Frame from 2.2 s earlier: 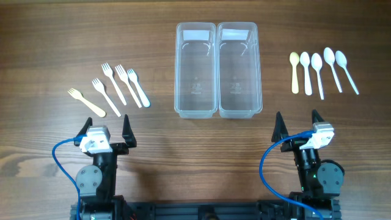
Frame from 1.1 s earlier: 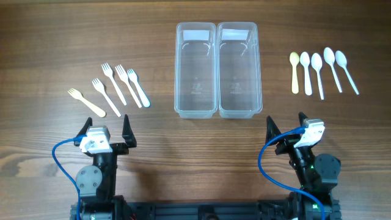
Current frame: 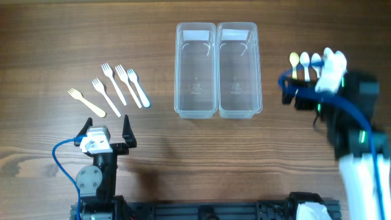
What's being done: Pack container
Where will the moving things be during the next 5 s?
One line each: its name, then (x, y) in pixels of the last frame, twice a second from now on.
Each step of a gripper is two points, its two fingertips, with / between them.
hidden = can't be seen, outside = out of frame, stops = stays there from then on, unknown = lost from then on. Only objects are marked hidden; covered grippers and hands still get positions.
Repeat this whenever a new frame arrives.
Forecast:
yellow plastic spoon: (294, 72) (294, 72) (294, 72) (294, 72) (294, 72) (294, 72) (292, 72) (291, 71) (293, 72) (298, 65) (285, 56)
robot's right gripper: (284, 76)/(317, 77) (281, 71)/(310, 72) (285, 63)/(315, 64) (287, 72)/(313, 74) (282, 76)/(305, 77) (285, 76)/(295, 77) (288, 76)/(292, 76) (285, 71)/(302, 73) (292, 71)/(294, 71) (293, 72)/(294, 72) (295, 46)/(297, 46)

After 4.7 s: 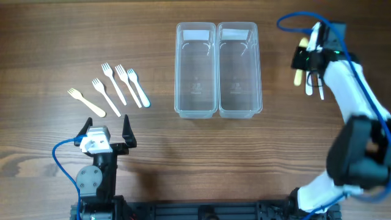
yellow plastic spoon: (301, 61) (274, 53) (243, 65) (242, 69) (241, 73) (240, 77) (240, 77) (240, 77) (240, 77) (240, 77) (243, 76)
wide-handled white plastic spoon: (306, 73) (306, 73) (306, 73) (306, 73) (306, 73) (306, 73) (303, 67) (306, 58) (309, 49) (259, 49) (235, 66)
robot's right gripper: (302, 56)/(303, 57) (270, 49)/(271, 49) (240, 65)/(244, 64) (250, 61)/(262, 59) (308, 61)/(324, 62) (299, 71)/(312, 72) (297, 77)/(309, 79) (302, 76)/(304, 77) (306, 55)/(309, 56) (251, 56)/(254, 55) (237, 68)/(241, 67)

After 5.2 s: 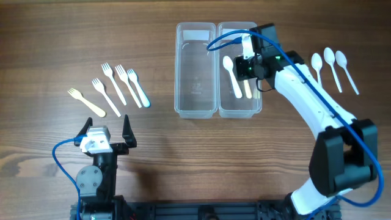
white plastic spoon: (318, 74) (318, 74) (318, 74) (318, 74) (317, 74) (317, 69) (318, 44) (265, 37) (242, 71) (239, 79) (239, 79)
robot's right gripper: (235, 66)/(244, 64) (293, 59)/(310, 57) (335, 60)/(351, 62) (318, 73)/(332, 74) (313, 76)/(324, 77) (317, 77)/(317, 77) (320, 50)/(321, 50) (263, 42)/(263, 42) (234, 63)/(243, 62) (281, 47)/(302, 44) (337, 59)/(363, 61)

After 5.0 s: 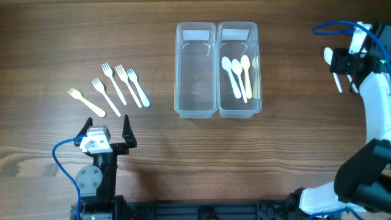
white plastic spoon: (332, 67) (332, 67) (332, 67) (328, 67) (326, 65) (321, 58) (290, 46) (271, 34) (246, 38) (232, 47) (224, 56)
robot's right gripper: (337, 58)/(363, 60) (325, 73)/(347, 74) (321, 77)/(343, 78) (326, 75)/(326, 75) (325, 74)/(325, 74) (321, 67)/(321, 67) (289, 52)/(290, 52) (274, 40)/(275, 40) (242, 49)/(243, 49) (239, 58)/(242, 57) (247, 54)/(263, 52)

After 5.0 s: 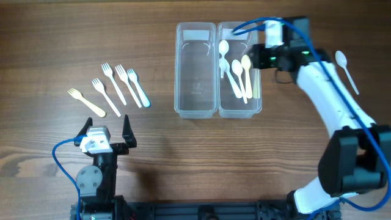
white plastic spoon: (346, 70) hidden (346, 70) (346, 70) (346, 70) (333, 53) (280, 39) (241, 41) (236, 57) (230, 75) (230, 75)
robot's right gripper: (252, 53)/(267, 51) (345, 52)/(361, 54) (334, 69)/(351, 68) (345, 79)/(359, 80) (346, 78)/(346, 78) (332, 60)/(333, 60) (275, 40)/(276, 40) (243, 50)/(243, 50) (236, 56)/(249, 54) (272, 42)/(293, 44) (301, 45)/(331, 51)

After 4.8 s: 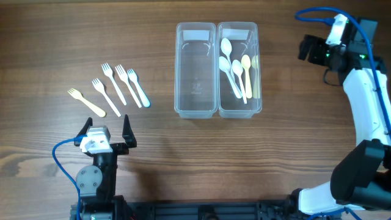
robot's left gripper: (92, 118)/(125, 116) (92, 118)/(125, 116) (92, 118)/(125, 116) (103, 116)/(135, 117) (101, 76)/(132, 72) (114, 88)/(131, 83) (113, 95)/(130, 87) (116, 87)/(127, 82) (121, 89)/(131, 84) stops

